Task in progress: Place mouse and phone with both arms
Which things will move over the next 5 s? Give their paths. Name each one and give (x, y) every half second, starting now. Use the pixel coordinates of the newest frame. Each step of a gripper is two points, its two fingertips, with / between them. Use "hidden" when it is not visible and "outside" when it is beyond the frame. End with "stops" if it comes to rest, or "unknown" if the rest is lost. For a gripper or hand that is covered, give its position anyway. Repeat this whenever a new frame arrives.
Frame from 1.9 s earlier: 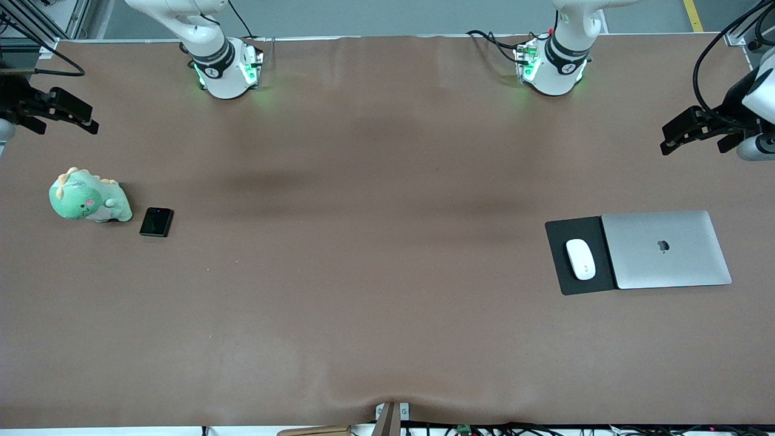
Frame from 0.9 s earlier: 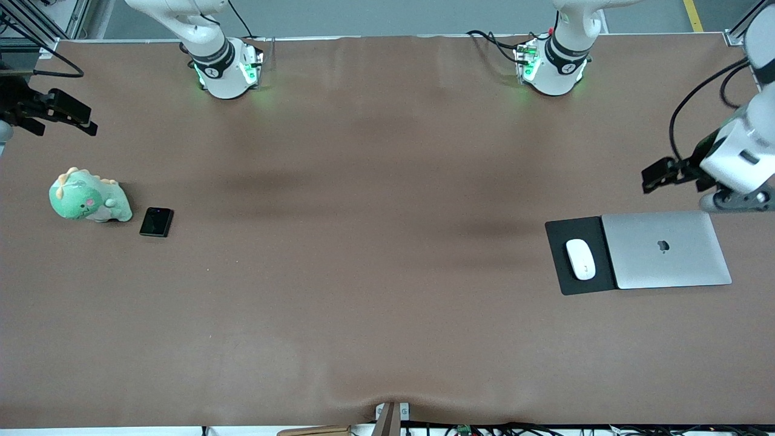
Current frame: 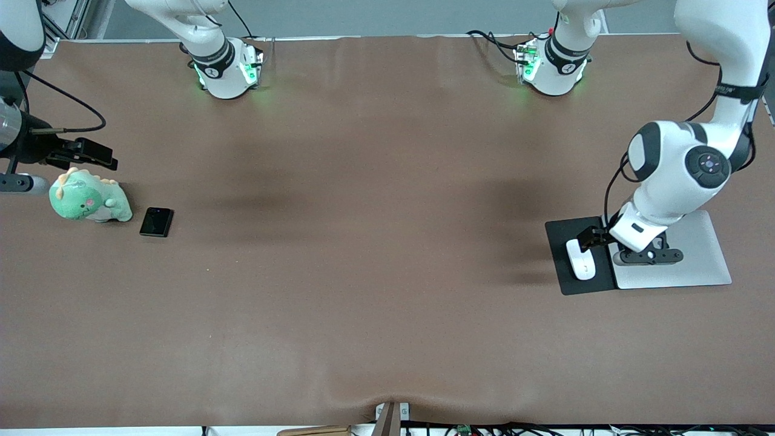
white computer mouse: (580, 258) (580, 258) (580, 258) (580, 258) (580, 258) (580, 259) (568, 262) (492, 249) (430, 234) (411, 229) (402, 225)
small black phone: (156, 222) (156, 222) (156, 222) (156, 222) (156, 222) (156, 222) (157, 221) (160, 225) (161, 226) (200, 223) (245, 221)
robot's left gripper: (583, 250)/(619, 249) (569, 259)/(599, 256) (571, 259)/(599, 255) (569, 261)/(593, 257) (570, 261)/(589, 258) (570, 262)/(589, 259) (561, 264)/(581, 262) (480, 246)/(501, 246) (418, 230)/(439, 231) (397, 227)/(416, 228) (389, 222)/(409, 224)
robot's right gripper: (72, 165)/(115, 165) (76, 192)/(114, 195) (94, 225)/(128, 228) (123, 233)/(153, 235) (134, 233)/(163, 236) (141, 229)/(169, 232) (143, 226)/(166, 229) (147, 232)/(170, 233) (144, 235)/(169, 236) (182, 229)/(208, 229) (228, 230)/(255, 228)

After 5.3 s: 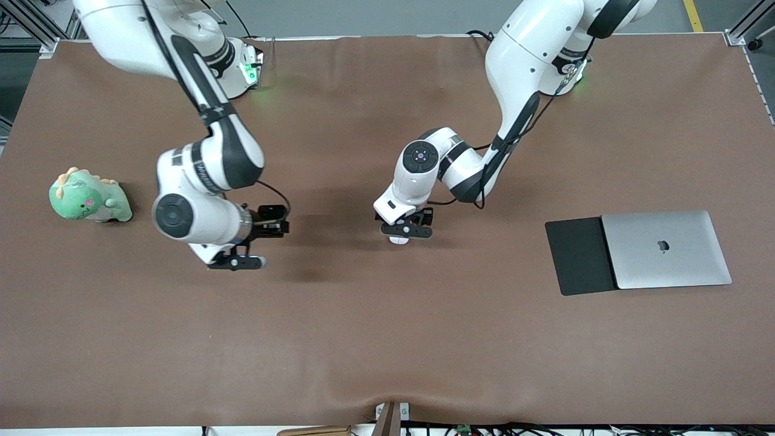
small black phone: (270, 220) (304, 224) (337, 228) (371, 231) stops
robot's left gripper: (385, 223)/(414, 226) (409, 254)/(443, 253) (485, 258)/(524, 250) (544, 232)/(587, 220) (600, 215)/(649, 206) (638, 200)/(691, 195) (650, 179)/(705, 178) (645, 149)/(699, 148) (647, 139)/(699, 138) stops
robot's right gripper: (255, 229)/(282, 228) (300, 236)/(327, 238) (335, 237)/(361, 240) (357, 235)/(383, 238) (348, 240)/(378, 245) (273, 249)/(306, 252) (172, 221)/(211, 224) (84, 179)/(127, 179) (50, 144)/(96, 145) stops

